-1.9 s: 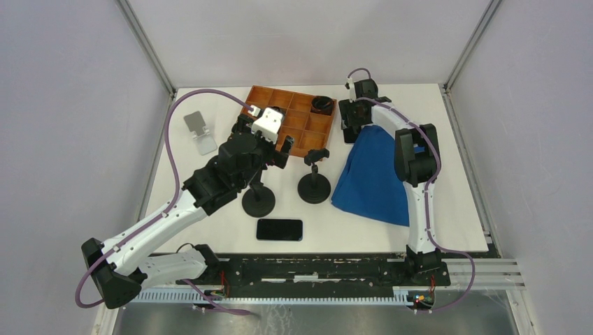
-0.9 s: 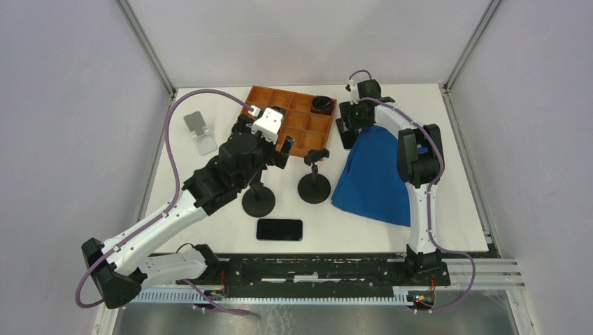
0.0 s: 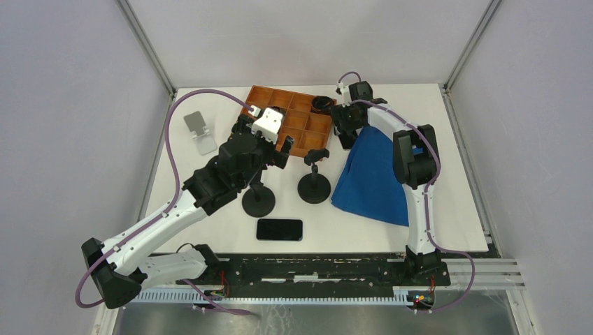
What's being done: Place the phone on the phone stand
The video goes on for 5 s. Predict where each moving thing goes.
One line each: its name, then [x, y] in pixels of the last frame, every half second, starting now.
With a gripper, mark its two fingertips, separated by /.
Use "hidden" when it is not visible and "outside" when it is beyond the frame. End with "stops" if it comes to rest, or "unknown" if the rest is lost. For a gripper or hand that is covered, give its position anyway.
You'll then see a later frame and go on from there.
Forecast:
black smartphone: [346, 134] [345, 134] [345, 135] [345, 136] [344, 136] [343, 135] [342, 134] [341, 126] [337, 118] [330, 114] [326, 112]
robot's left gripper: [260, 127]/[289, 141] [260, 127]/[289, 141] [260, 127]/[289, 141] [261, 128]/[289, 142] [263, 129]/[291, 144] [266, 129]/[294, 144] [275, 130]/[302, 142] [283, 120]/[308, 125] [298, 121]/[317, 121] [315, 122]/[330, 121] [328, 122]/[329, 122]
robot's right gripper: [336, 133]/[354, 127] [336, 135]/[354, 128] [338, 135]/[354, 128] [339, 136]/[354, 130] [337, 136]/[352, 132] [337, 133]/[351, 132] [335, 131]/[348, 131] [337, 123]/[349, 125] [333, 112]/[343, 117] [328, 105]/[337, 110] [322, 109]/[330, 112]

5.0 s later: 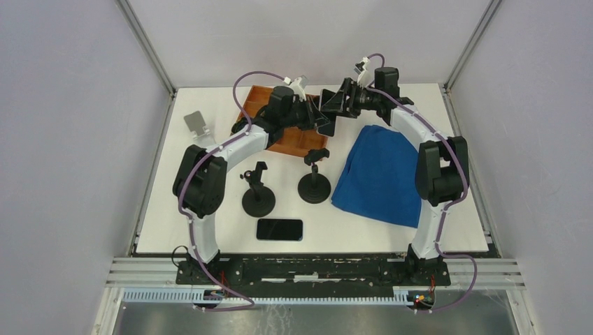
black smartphone: [326, 112] [311, 100] [290, 127] [307, 152] [325, 180] [331, 170] [324, 164] [306, 162] [300, 166] [300, 166] [310, 170]
robot's left gripper: [328, 122]/[329, 122] [317, 111]/[318, 111] [291, 131]/[291, 132] [324, 193]/[324, 194] [324, 191]/[324, 191] [330, 179]/[331, 180] [330, 174]/[331, 174] [309, 171]/[310, 171] [303, 175]/[303, 175] [302, 174]/[302, 175] [307, 176]/[308, 177]
robot's right gripper: [322, 109]/[330, 113] [330, 108]/[342, 104] [349, 164]/[357, 136] [350, 198]/[349, 167] [348, 201]/[346, 172] [339, 204]/[334, 178] [333, 195]/[331, 170] [329, 175]/[335, 153] [321, 166]/[325, 150] [324, 166]/[327, 153] [335, 178]/[341, 153]

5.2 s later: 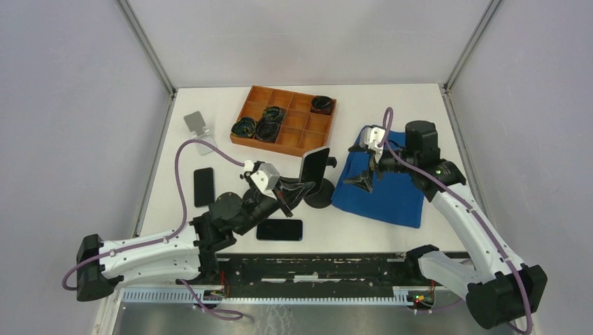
black smartphone: [313, 171] [313, 159] [324, 159] [326, 159] [329, 158] [333, 155] [337, 154] [339, 162] [334, 170] [330, 175] [328, 175]
robot's left gripper: [313, 179]/[314, 180] [316, 168]/[316, 169] [324, 168]/[324, 169] [326, 166]/[326, 167] [326, 167]/[327, 170] [304, 155]/[314, 171] [303, 156]/[318, 166] [311, 166]/[328, 184] [333, 186]/[334, 188] [326, 190]/[327, 191] [326, 192]/[326, 193]
robot's right gripper: [343, 179]/[348, 150] [336, 179]/[335, 147] [326, 168]/[323, 143] [320, 164]/[318, 152] [319, 159]/[318, 156] [330, 151]/[330, 148] [332, 150]/[331, 147] [335, 162]/[335, 159] [327, 176]/[326, 173] [325, 180]/[321, 170] [320, 185]/[319, 182]

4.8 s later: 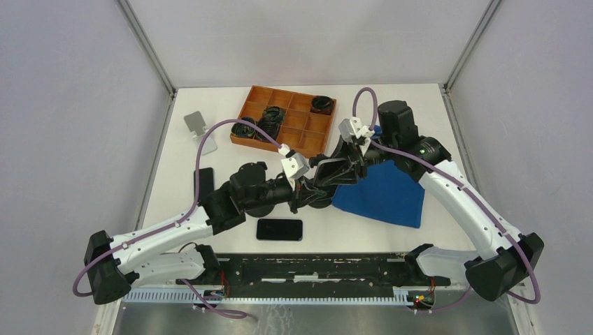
black smartphone: [328, 174] [330, 174] [349, 154] [356, 154] [356, 153] [356, 153] [355, 154] [351, 158] [337, 170] [328, 180] [327, 182]
black round-base phone stand: [319, 183] [319, 183] [319, 183] [319, 183] [319, 183] [319, 183] [318, 186] [318, 189] [322, 194] [326, 199] [328, 201]
robot's left gripper: [326, 191]/[326, 192] [326, 192]/[327, 193] [304, 164]/[322, 180] [306, 157]/[324, 165] [308, 156]/[319, 161] [308, 159]/[316, 162] [309, 161]/[313, 162] [311, 162]/[311, 162] [320, 167]/[320, 167] [323, 171]/[323, 171] [326, 173]/[326, 173]
robot's right gripper: [321, 183]/[318, 172] [321, 184]/[320, 181] [342, 156]/[342, 154] [353, 154]/[353, 151] [353, 152]/[353, 150] [353, 153]/[353, 150] [352, 153]/[352, 151] [351, 155]/[351, 153] [330, 176]/[329, 173] [324, 182]/[324, 179] [322, 185]/[321, 182]

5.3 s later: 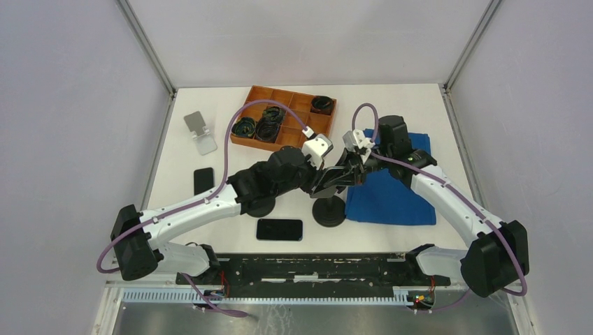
black smartphone: [328, 182] [331, 180] [333, 178] [336, 177] [337, 177] [337, 176] [337, 175] stops
robot's right gripper: [324, 183]/[323, 180] [331, 182]/[330, 180] [332, 178]/[332, 176] [334, 176]/[334, 173] [335, 175]/[335, 172] [335, 174]/[335, 172] [334, 173]/[335, 171] [335, 173]/[335, 171] stops

